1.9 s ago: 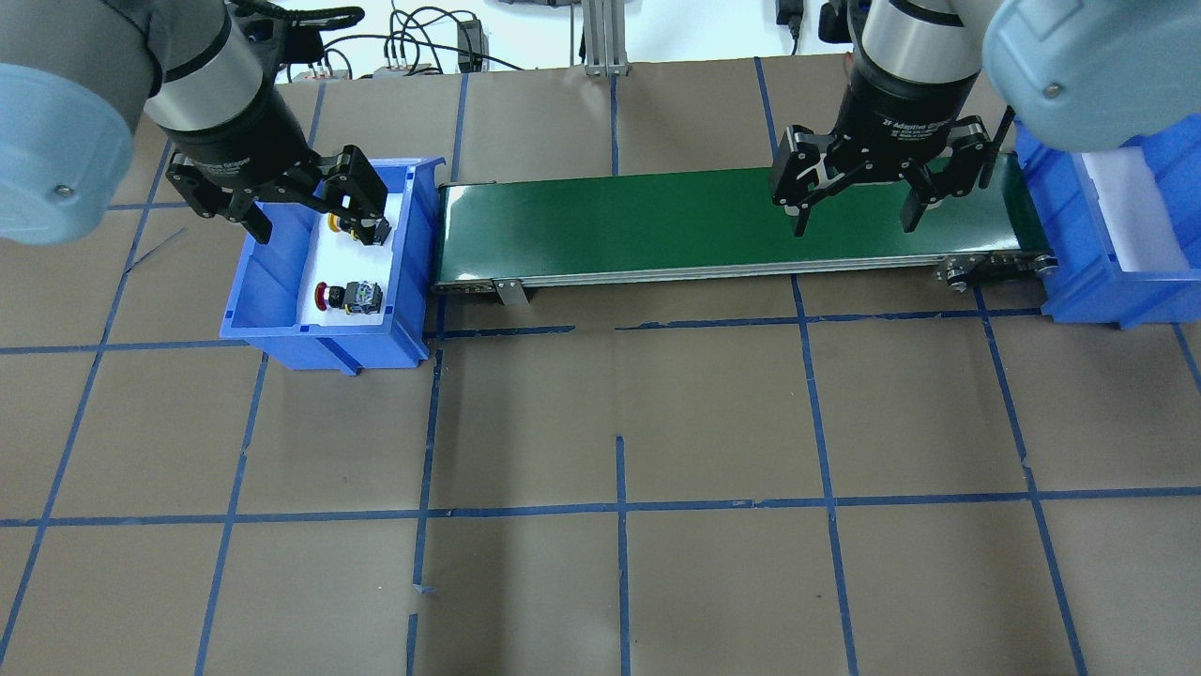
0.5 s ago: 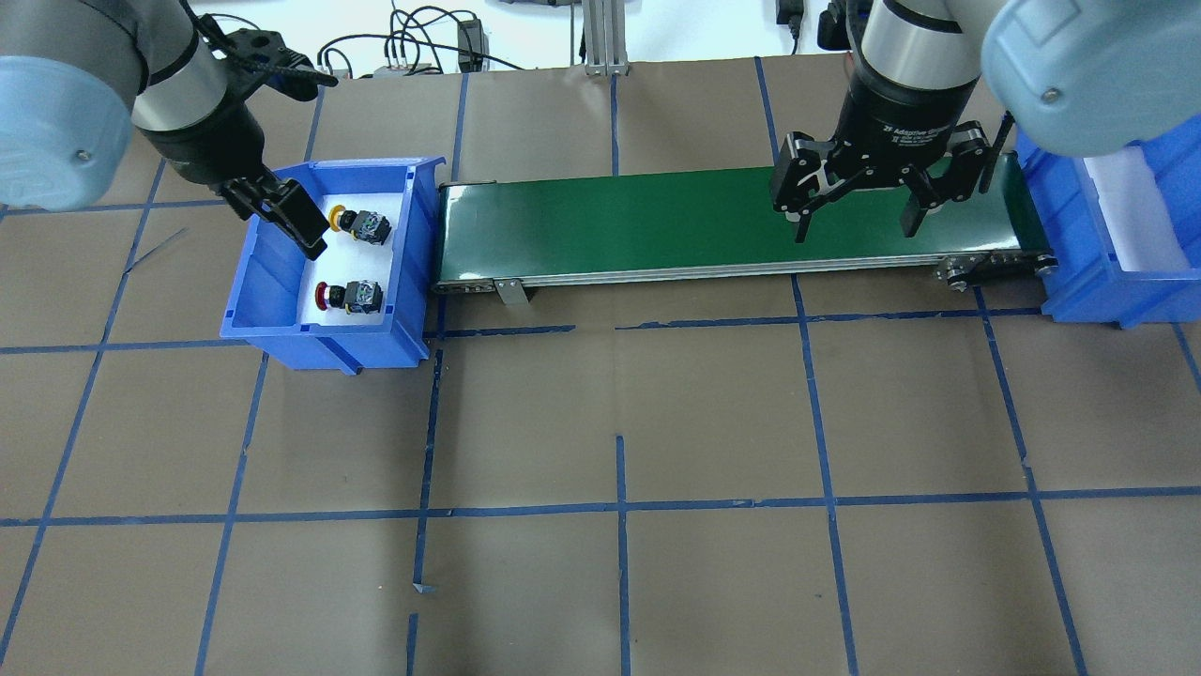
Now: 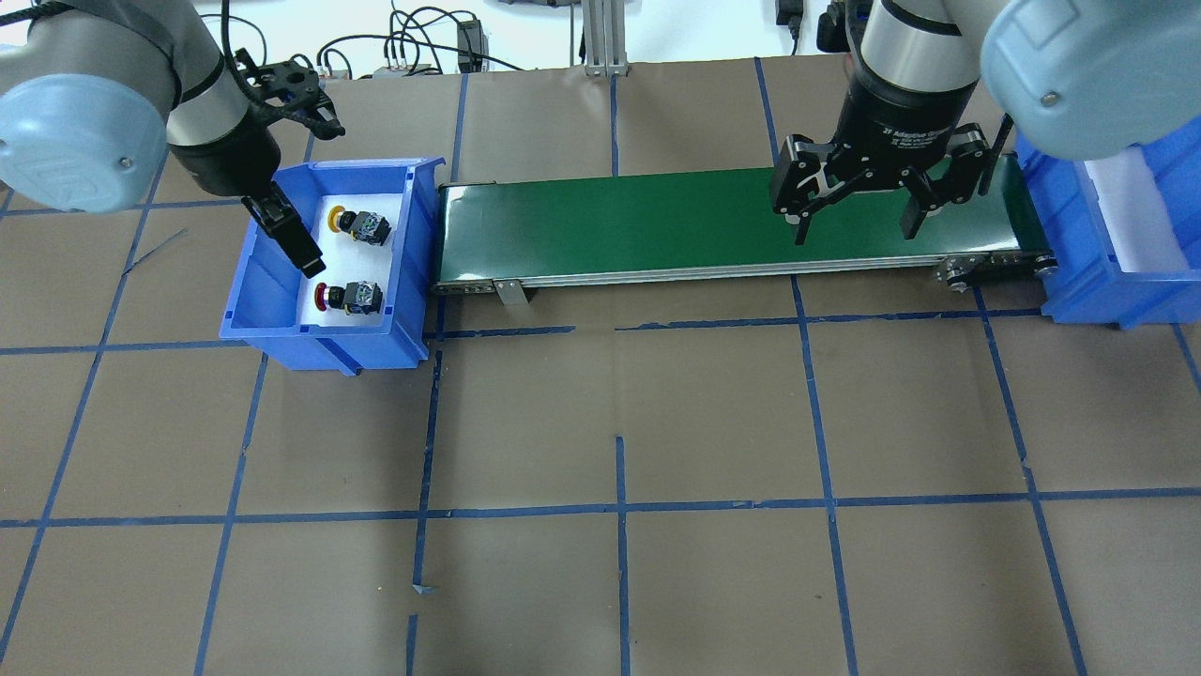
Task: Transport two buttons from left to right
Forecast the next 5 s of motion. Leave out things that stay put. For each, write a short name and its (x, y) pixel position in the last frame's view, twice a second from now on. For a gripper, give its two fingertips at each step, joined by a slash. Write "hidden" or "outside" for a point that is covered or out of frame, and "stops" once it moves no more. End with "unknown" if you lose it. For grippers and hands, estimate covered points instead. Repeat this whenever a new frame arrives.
red push button: (349, 297) (349, 297) (349, 297) (349, 297) (342, 282) (332, 230) (392, 208) (461, 202) (504, 209) (518, 219) (530, 225)
robot's left gripper: (306, 223)/(331, 274) (338, 240)/(340, 290) (358, 264)/(354, 313) (363, 278)/(359, 322) (359, 276)/(358, 300) (344, 219)/(348, 244) (394, 182)/(412, 202) (473, 195)/(503, 204) (500, 197)/(531, 196) (510, 209)/(541, 208) (482, 189)/(548, 188)

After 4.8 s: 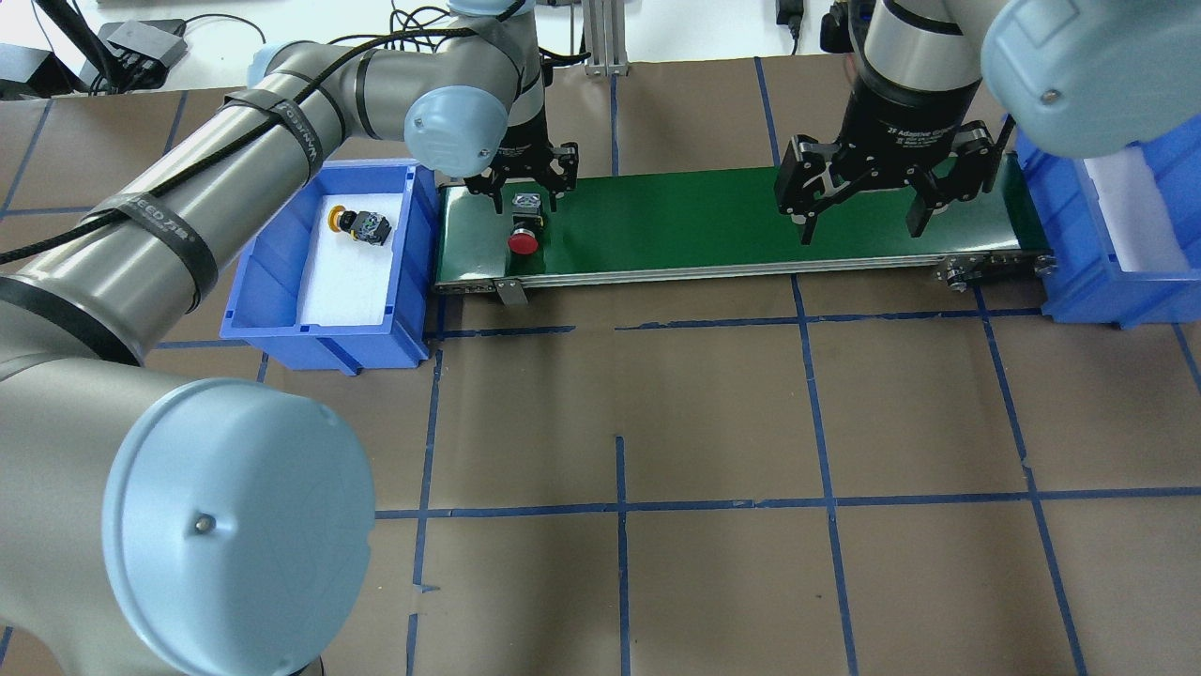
red push button: (525, 225) (536, 225) (547, 224) (555, 223) (562, 222) (572, 222) (583, 221) (594, 220) (601, 220) (612, 219) (621, 218)
yellow push button: (358, 223) (358, 223) (358, 223) (358, 223) (358, 223) (358, 223) (358, 223) (358, 222) (355, 217) (329, 200) (344, 181)
robot's left gripper: (500, 203)/(549, 201) (435, 168)/(503, 176) (317, 162)/(369, 192) (304, 176)/(323, 222) (348, 182)/(339, 234) (383, 181)/(365, 231) (386, 195)/(367, 244) (386, 204)/(370, 246) (377, 209)/(370, 232) (348, 182)/(350, 205) (357, 146)/(366, 170)

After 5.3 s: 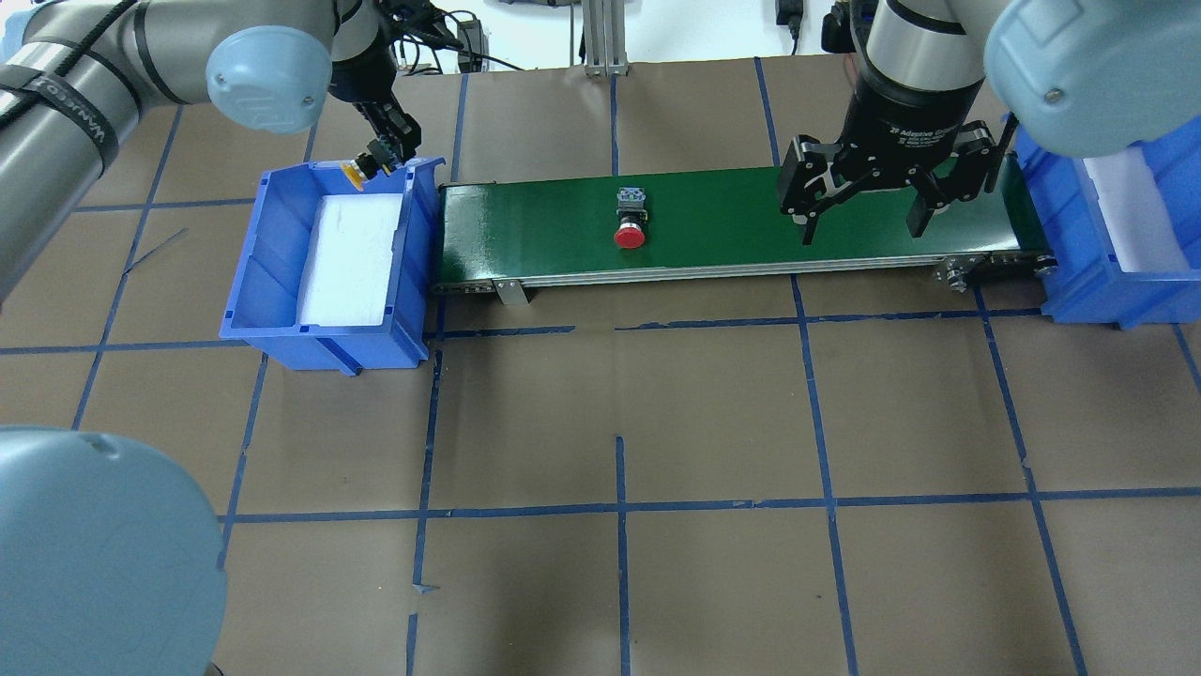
red push button: (631, 218) (637, 218) (649, 216) (661, 216) (671, 216) (680, 214) (692, 214) (702, 214) (712, 213) (721, 212) (731, 212)
yellow push button: (373, 161) (435, 172) (504, 195) (533, 220) (545, 234) (553, 235) (565, 233) (574, 233) (585, 232) (594, 231) (603, 231)
robot's left gripper: (387, 136)/(406, 155) (461, 151)/(489, 155) (501, 175)/(529, 174) (522, 201)/(550, 199) (514, 205)/(556, 201) (436, 161)/(509, 154) (359, 177)/(445, 172) (323, 212)/(408, 218) (310, 217)/(398, 221) (305, 223)/(394, 226) (304, 232)/(393, 235)
robot's right gripper: (810, 236)/(909, 229) (810, 236)/(909, 229) (810, 237)/(909, 230) (810, 238)/(909, 231) (809, 238)/(909, 232) (810, 238)/(910, 232) (809, 236)/(909, 230) (809, 235)/(909, 228) (807, 230)/(907, 223) (787, 210)/(878, 205) (773, 177)/(852, 171)

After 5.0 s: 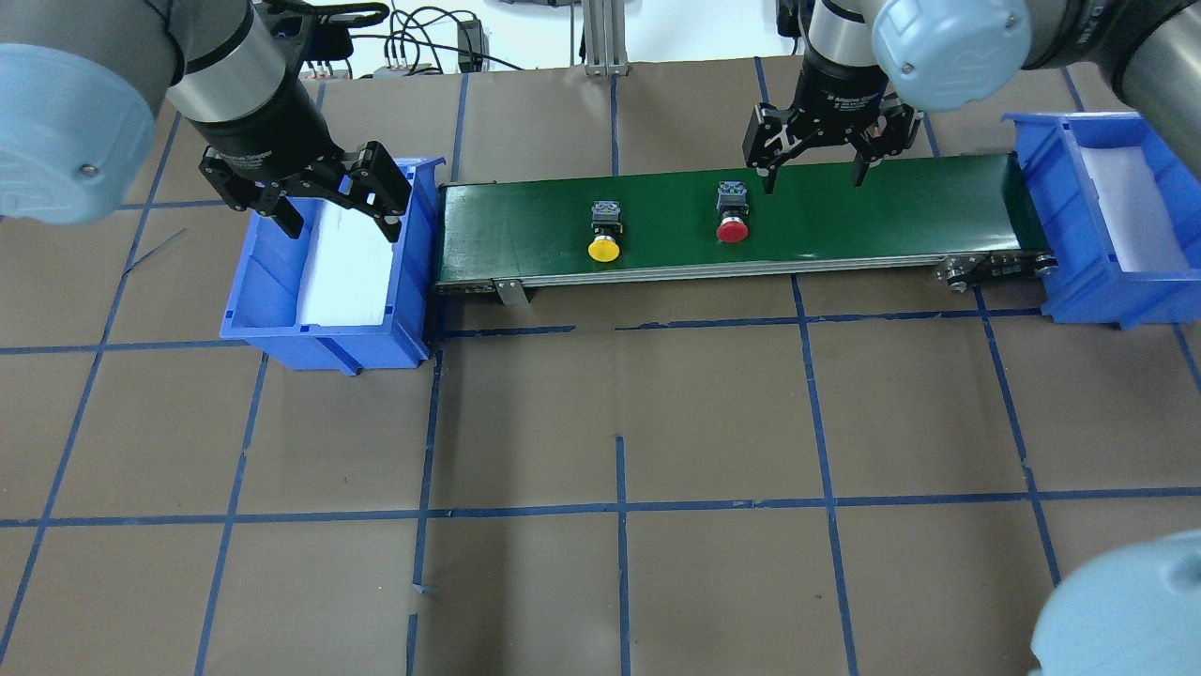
red push button: (732, 212) (743, 212) (753, 210) (761, 210) (775, 209) (783, 207) (857, 181) (982, 149) (1079, 152) (1158, 177) (1161, 204)
yellow push button: (604, 231) (615, 231) (626, 229) (634, 229) (648, 229) (659, 227) (668, 227) (678, 227) (688, 226) (698, 225) (708, 225)
robot's right gripper: (774, 175)/(852, 169) (767, 184)/(837, 178) (752, 195)/(819, 189) (747, 197)/(813, 193) (743, 197)/(807, 191) (763, 194)/(793, 191) (795, 159)/(826, 154) (937, 121)/(972, 116) (1103, 127)/(1138, 121) (1124, 158)/(1157, 153) (1135, 184)/(1167, 181)

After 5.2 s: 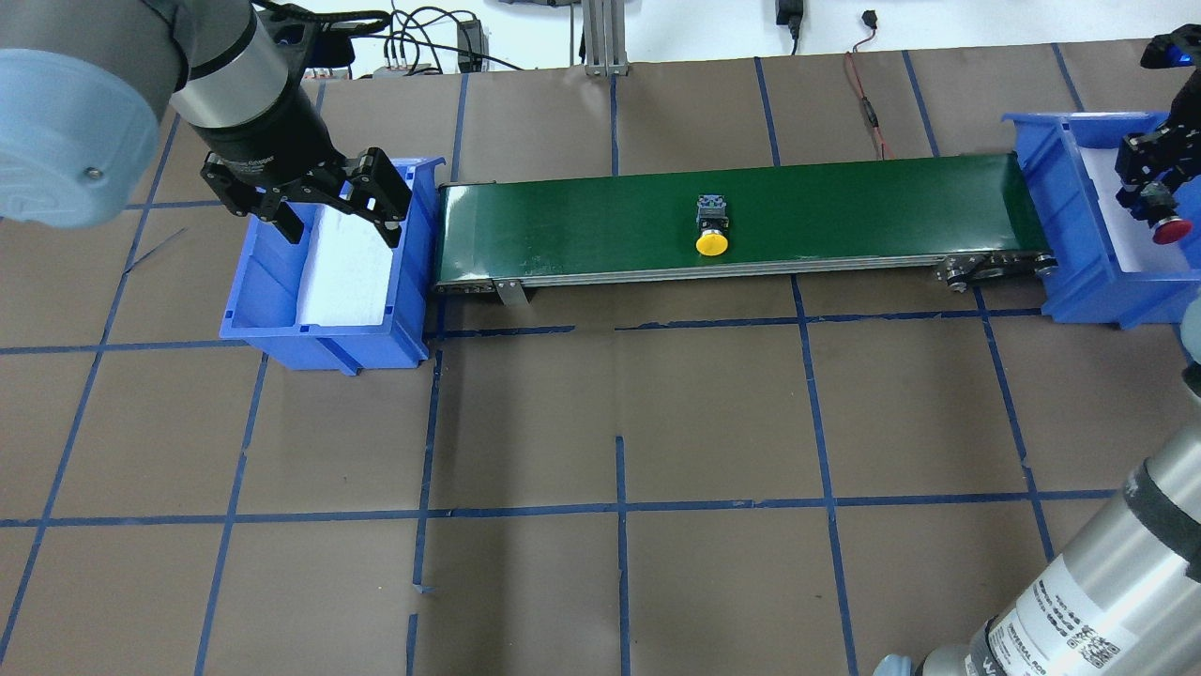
red push button: (1162, 214) (1156, 220) (1150, 226) (1140, 229) (1131, 231) (1130, 231) (1130, 231) hidden hidden hidden (1130, 231)
yellow push button: (711, 225) (721, 224) (730, 224) (740, 223) (750, 223) (759, 222) (769, 222) (776, 222) (786, 220) (796, 211) (813, 187)
robot's right gripper: (1132, 195)/(1163, 192) (1130, 207)/(1160, 204) (1132, 203)/(1164, 200) (1128, 157)/outside (1055, 102)/(1131, 80) (848, 131)/(911, 103) (754, 167)/(820, 153) (744, 187)/(810, 182) (758, 202)/(821, 200) (768, 204)/(798, 203) (785, 175)/(814, 173)

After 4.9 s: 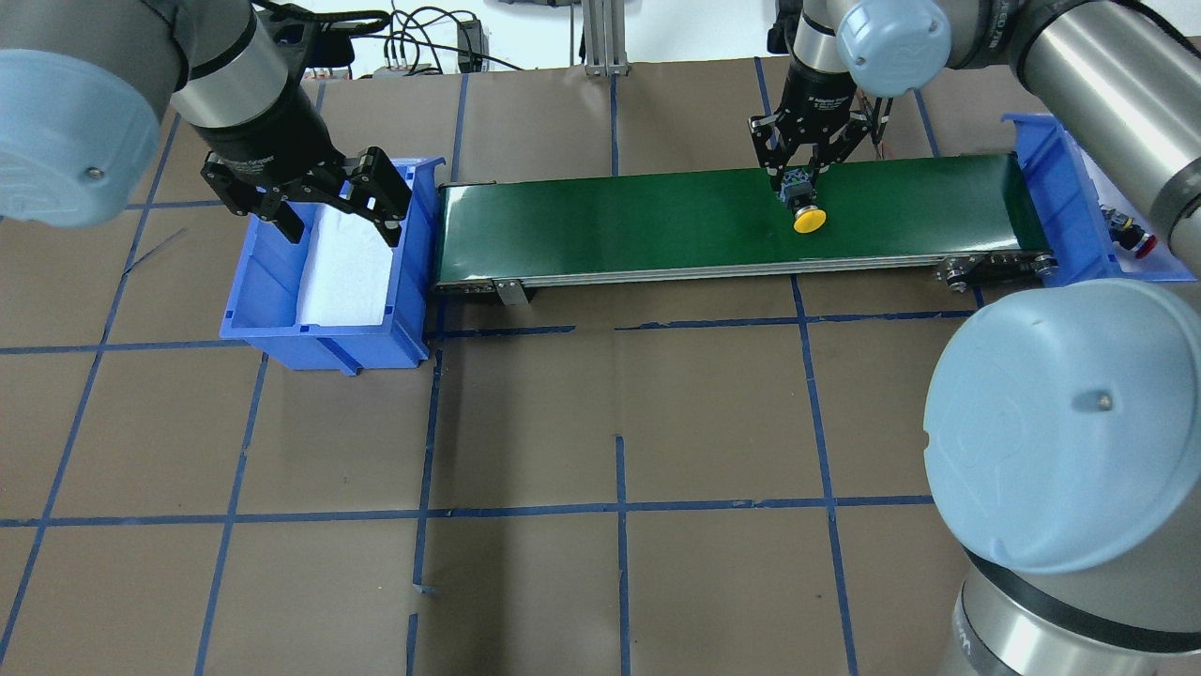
yellow push button: (801, 199) (883, 137) (1032, 106) (1132, 117) (1140, 133) (1134, 153) (1127, 170) (1117, 179) stops
robot's right gripper: (781, 183)/(810, 182) (854, 112)/(886, 110) (1018, 81)/(1050, 75) (1107, 94)/(1138, 87) (1110, 114)/(1139, 107) (1107, 140)/(1134, 134) (1098, 158)/(1124, 153) (1097, 156)/(1127, 150) (1103, 119)/(1157, 106) (1013, 83)/(1084, 64) (858, 98)/(945, 77)

